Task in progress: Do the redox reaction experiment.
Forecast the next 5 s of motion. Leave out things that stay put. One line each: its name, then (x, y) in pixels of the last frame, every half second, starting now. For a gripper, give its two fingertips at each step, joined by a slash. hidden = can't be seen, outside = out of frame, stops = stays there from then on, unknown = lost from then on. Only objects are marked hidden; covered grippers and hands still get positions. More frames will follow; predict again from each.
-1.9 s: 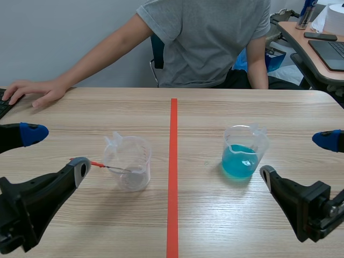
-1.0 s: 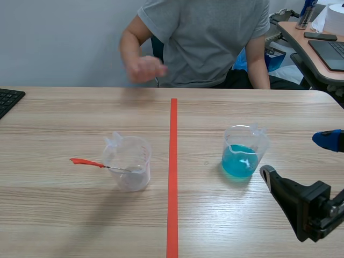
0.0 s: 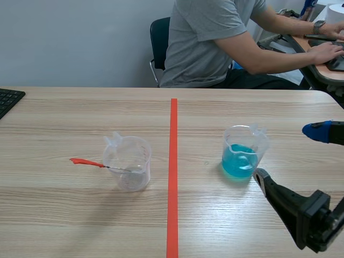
metal strip with red hanger: (110, 167) (110, 167) (110, 167) hidden hidden hidden hidden (135, 137) (169, 103) (220, 75) (262, 72)
robot's right gripper: (259, 175)/(304, 135) (212, 192)/(251, 141) (138, 209)/(175, 141) (82, 191)/(121, 132) (77, 174)/(107, 129) (81, 150)/(88, 140) (108, 125)/(109, 124) (118, 91)/(120, 90) (145, 36)/(147, 35) outside outside

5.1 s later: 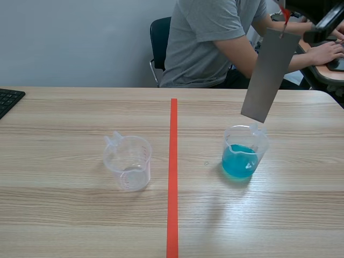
metal strip with red hanger: (270, 72) (278, 90) (257, 95) stops
robot's left gripper: outside outside outside outside outside (21, 127)/(21, 127) (121, 106)/(121, 106) (177, 113)/(177, 113) (205, 118)/(205, 118) (222, 120)/(222, 120) (224, 119)/(224, 119)
robot's right gripper: outside (282, 20)/(283, 19) (256, 26)/(257, 25) stops

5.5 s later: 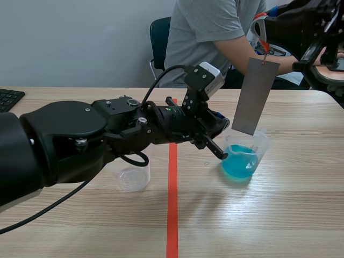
metal strip with red hanger: (256, 93) (256, 93) (256, 93) (256, 94) (259, 98) (253, 114) (253, 133) (250, 138) (250, 138) (250, 138) (254, 130)
robot's left gripper: (224, 119)/(224, 119) (210, 121)/(210, 121) (97, 111)/(97, 111) (4, 172)/(4, 172) outside outside stops
robot's right gripper: (256, 27)/(257, 26) (256, 27)/(257, 26) (256, 27)/(257, 27) (256, 28)/(257, 27) (259, 32)/(260, 31) (253, 59)/(254, 58) (249, 88)/(249, 87) (247, 92)/(248, 91) (247, 92)/(248, 91) (247, 92)/(248, 91) (250, 90)/(251, 89)

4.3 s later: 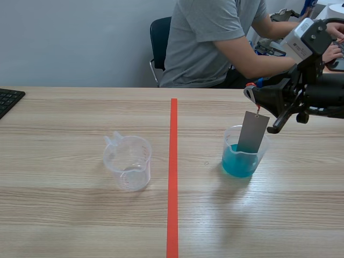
metal strip with red hanger: (250, 138) (250, 138) (259, 119) (261, 99) (263, 87) stops
robot's left gripper: outside outside outside outside outside outside (83, 130)/(83, 130) (175, 119)/(175, 119) (205, 116)/(205, 116) (223, 116)/(223, 116) (223, 115)/(223, 115)
robot's right gripper: (247, 92)/(248, 91) (247, 92)/(248, 91) (256, 70)/(257, 69) (262, 37)/(263, 37) (265, 15)/(266, 14) stops

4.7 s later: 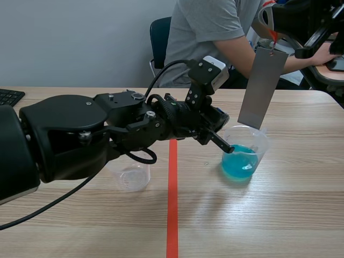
metal strip with red hanger: (263, 85) (263, 85) (263, 85) (263, 85) (262, 92) (263, 104) (255, 127) (250, 138) (250, 138) (250, 137) (252, 128)
robot's left gripper: (223, 115)/(223, 115) (223, 115)/(223, 115) (221, 115)/(221, 115) (125, 111)/(125, 111) (23, 177)/(23, 177) outside outside stops
robot's right gripper: (265, 15)/(266, 14) (265, 15)/(266, 14) (265, 15)/(266, 14) (265, 15)/(266, 14) (263, 25)/(264, 24) (265, 43)/(266, 42) (254, 79)/(255, 78) (247, 92)/(248, 92) (247, 92)/(248, 92) (247, 93)/(248, 92) (249, 76)/(249, 75)

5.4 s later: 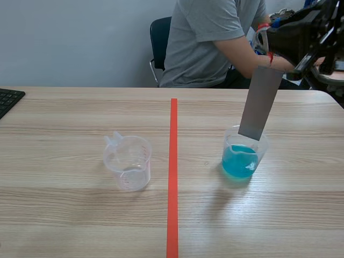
metal strip with red hanger: (261, 101) (266, 81) (268, 82) stops
robot's left gripper: outside outside outside (36, 154)/(36, 154) (132, 121)/(132, 121) (200, 126)/(200, 126) (220, 119)/(220, 119) (226, 115)/(226, 115) (229, 114)/(229, 114) (230, 115)/(230, 115) (176, 118)/(176, 118)
robot's right gripper: (260, 36)/(261, 35) (271, 7)/(272, 6) stops

